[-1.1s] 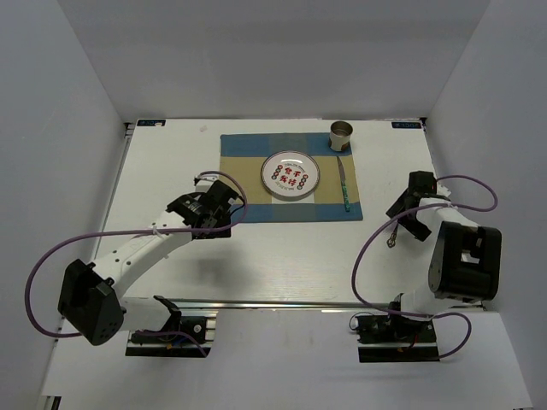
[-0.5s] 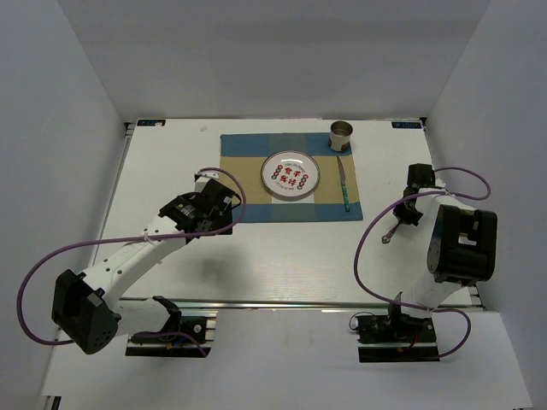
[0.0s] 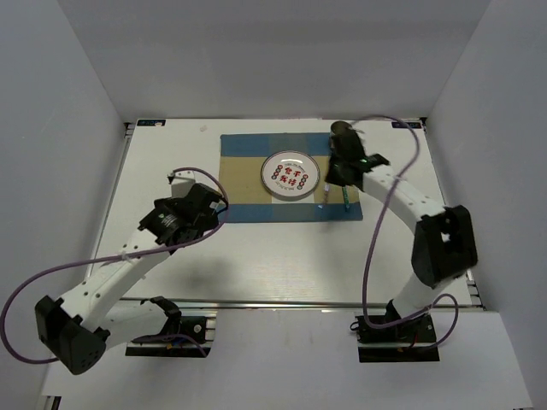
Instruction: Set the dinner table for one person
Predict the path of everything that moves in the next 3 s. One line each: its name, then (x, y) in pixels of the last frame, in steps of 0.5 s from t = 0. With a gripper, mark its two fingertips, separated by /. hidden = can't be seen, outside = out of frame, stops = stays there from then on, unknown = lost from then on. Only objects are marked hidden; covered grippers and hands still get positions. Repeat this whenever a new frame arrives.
metal fork: (329, 177) (247, 175) (231, 182) stops
robot's left gripper: (174, 225)/(205, 218) (171, 219)/(202, 210) (172, 219)/(202, 210) (172, 219)/(203, 210) (173, 220)/(204, 211) (172, 220)/(203, 211) (160, 220)/(191, 208)
robot's right gripper: (329, 179)/(329, 179) (231, 175)/(231, 175) (232, 182)/(232, 182) (234, 186)/(234, 186) (233, 184)/(235, 185) (219, 175)/(240, 180) (308, 154)/(338, 156)

